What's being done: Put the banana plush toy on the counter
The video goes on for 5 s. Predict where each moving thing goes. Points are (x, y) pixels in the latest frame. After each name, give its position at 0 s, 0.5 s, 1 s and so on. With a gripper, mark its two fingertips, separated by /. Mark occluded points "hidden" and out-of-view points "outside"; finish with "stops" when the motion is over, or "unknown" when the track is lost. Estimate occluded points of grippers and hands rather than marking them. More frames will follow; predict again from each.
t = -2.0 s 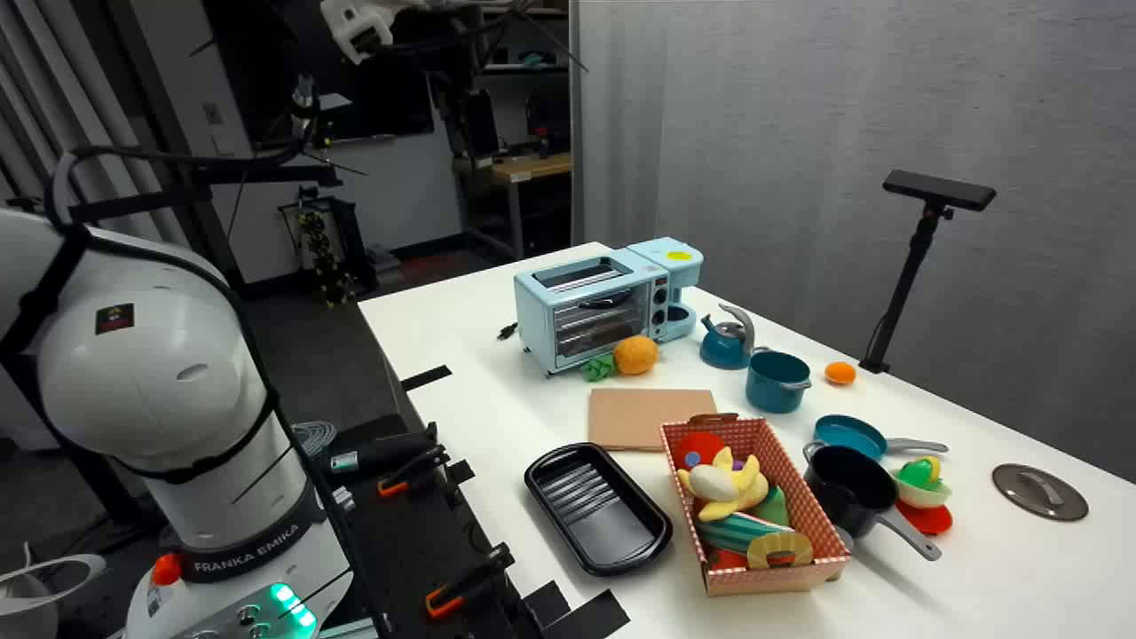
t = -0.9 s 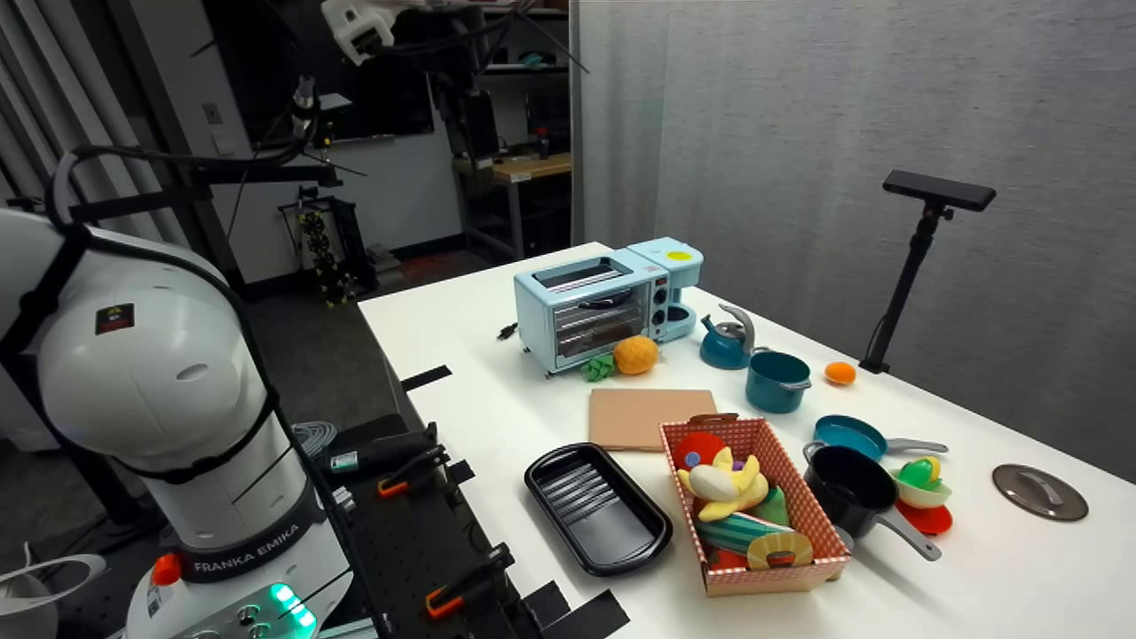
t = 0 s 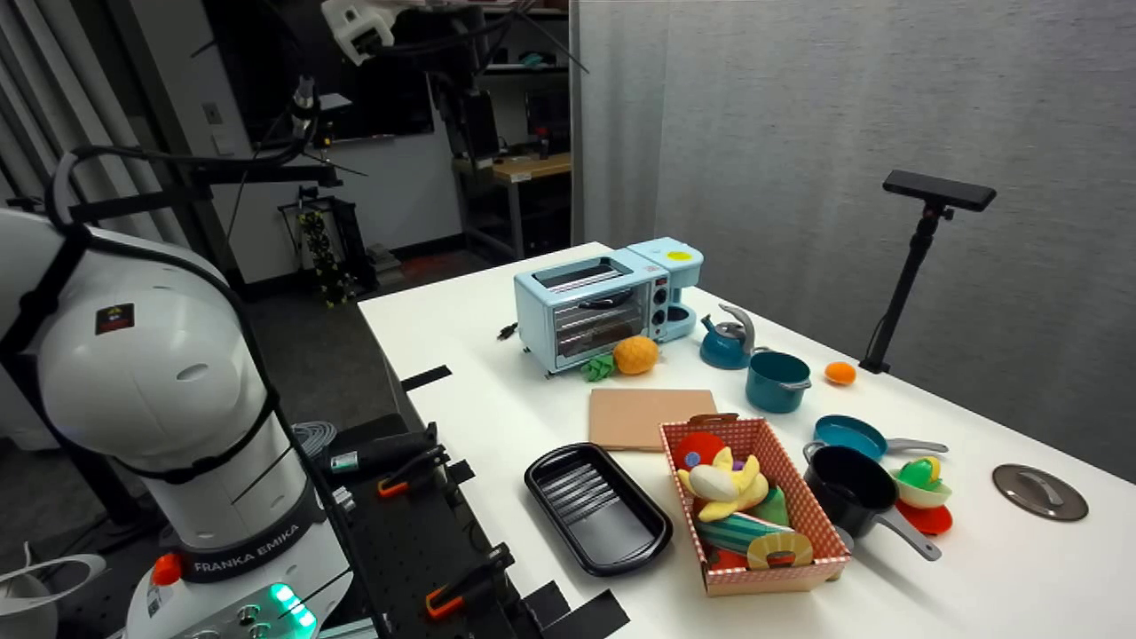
gripper: (487, 184)/(463, 153) (487, 184)/(463, 153) (487, 184)/(463, 153) (506, 188)/(484, 156) (551, 183)/(533, 157) (579, 200)/(564, 176) (598, 250)/(590, 216) (630, 286)/(624, 248) (676, 310)/(669, 271) (711, 342)/(706, 298) (721, 371)/(720, 325)

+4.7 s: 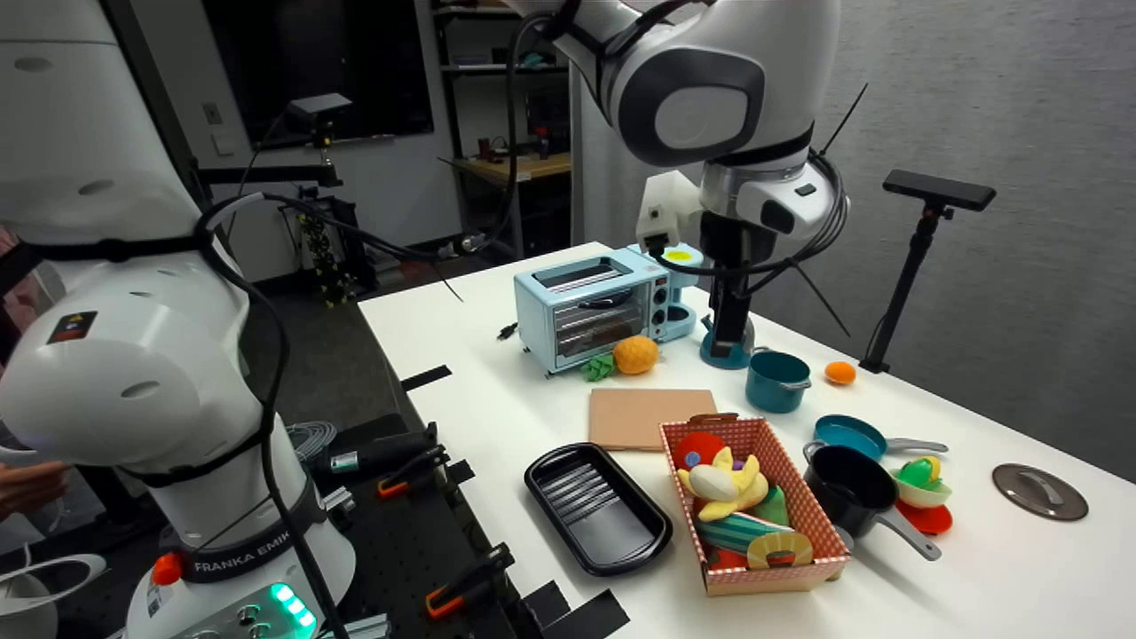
gripper: (720, 355)/(717, 311) (717, 382)/(718, 336) (716, 397)/(718, 351) (710, 410)/(715, 365) (710, 421)/(717, 375) (705, 418)/(712, 373) (699, 440)/(706, 396) (709, 464)/(717, 419) (726, 488)/(734, 441) (728, 499)/(737, 452) (730, 503)/(738, 464)

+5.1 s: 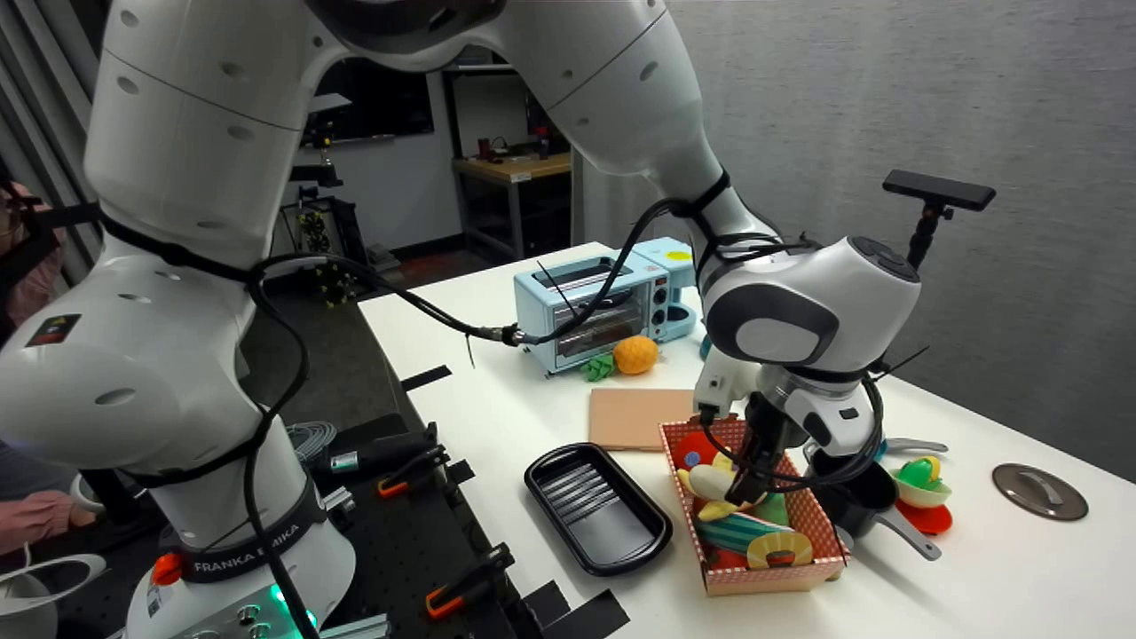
yellow banana plush toy: (724, 486) (720, 485) (714, 473) (709, 430) (692, 391) (675, 370) (665, 360) (655, 350) (653, 375) (652, 408) (651, 428)
gripper: (732, 502)/(739, 467) (734, 492)/(736, 485) (731, 481)/(731, 479) (733, 429)/(733, 426) (712, 382)/(712, 381) (694, 358)/(693, 357) (687, 342)/(686, 341) (677, 343)/(676, 342) (669, 345)/(668, 344) (671, 347)/(661, 339) (675, 344)/(655, 328)

